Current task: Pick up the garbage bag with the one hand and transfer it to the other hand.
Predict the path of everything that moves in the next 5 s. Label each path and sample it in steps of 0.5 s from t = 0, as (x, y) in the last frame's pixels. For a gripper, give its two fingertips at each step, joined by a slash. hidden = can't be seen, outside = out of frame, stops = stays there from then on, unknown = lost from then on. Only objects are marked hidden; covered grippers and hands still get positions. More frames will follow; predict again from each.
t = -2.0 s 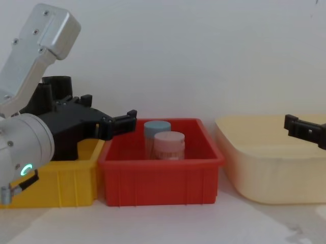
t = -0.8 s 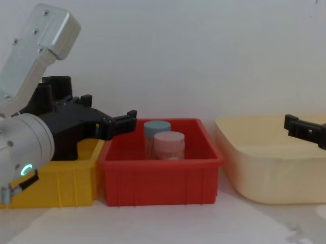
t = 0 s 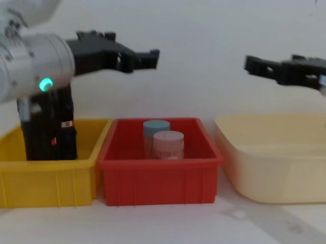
black garbage bag roll: (40, 132) (40, 132) (40, 132) (40, 132) (40, 132) (45, 132) (48, 131) stops
left gripper: (156, 59)/(113, 41) (86, 30)/(42, 12) (33, 53)/(0, 48) (27, 77)/(1, 72) (36, 103)/(4, 99) (57, 114)/(26, 110) (69, 115)/(42, 110) (69, 114)/(45, 109) (69, 114)/(48, 109) (68, 114)/(50, 109) (65, 114)/(51, 109)
right gripper: (247, 65)/(294, 62) (183, 46)/(230, 43) (158, 67)/(204, 62) (151, 82)/(195, 77) (152, 91)/(193, 87) (151, 97)/(189, 95) (150, 107)/(187, 103) (150, 121)/(187, 115) (150, 135)/(186, 126) (151, 142)/(182, 133) (154, 143)/(174, 136)

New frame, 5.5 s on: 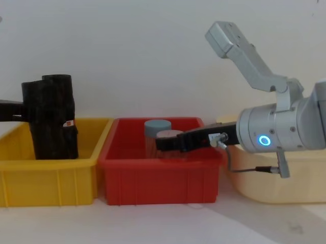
black garbage bag roll: (46, 131) (57, 89) (89, 35) (144, 0) (209, 1) (254, 4) (263, 7) (266, 8) stops
toothpick jar with pink lid: (171, 158) (184, 117) (220, 70) (279, 47) (325, 65) hidden hidden hidden hidden hidden hidden
left gripper: (62, 113)/(52, 109) (72, 74)/(62, 71) (98, 23)/(87, 22) outside outside (260, 0)/(251, 0) (269, 0)/(260, 0) (272, 0)/(263, 0) stops
right gripper: (157, 144)/(167, 139) (169, 103)/(179, 100) (204, 57)/(215, 54) (264, 34)/(274, 32) (315, 52)/(325, 50) outside (325, 59)/(325, 57) (310, 51)/(315, 49) (290, 41)/(301, 39) (270, 32)/(288, 29) (261, 31)/(274, 30)

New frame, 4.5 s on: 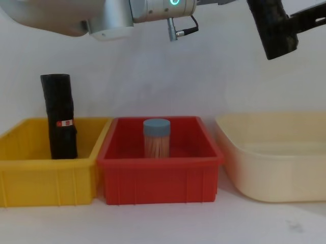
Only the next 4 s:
black garbage bag roll: (268, 9) (267, 9) (266, 9) (265, 9) (275, 9) (291, 10) hidden hidden hidden
left gripper: (274, 0)/(265, 0) (273, 0)/(265, 0) (273, 0)/(264, 0) (273, 0)/(261, 0) (273, 0)/(247, 0) (273, 0)/(239, 0) stops
right gripper: (270, 32)/(288, 29) (261, 31)/(274, 30) (252, 30)/(261, 30) (245, 29)/(252, 30) (256, 30)/(262, 30) (289, 34)/(294, 35) (322, 41)/(325, 42) outside outside

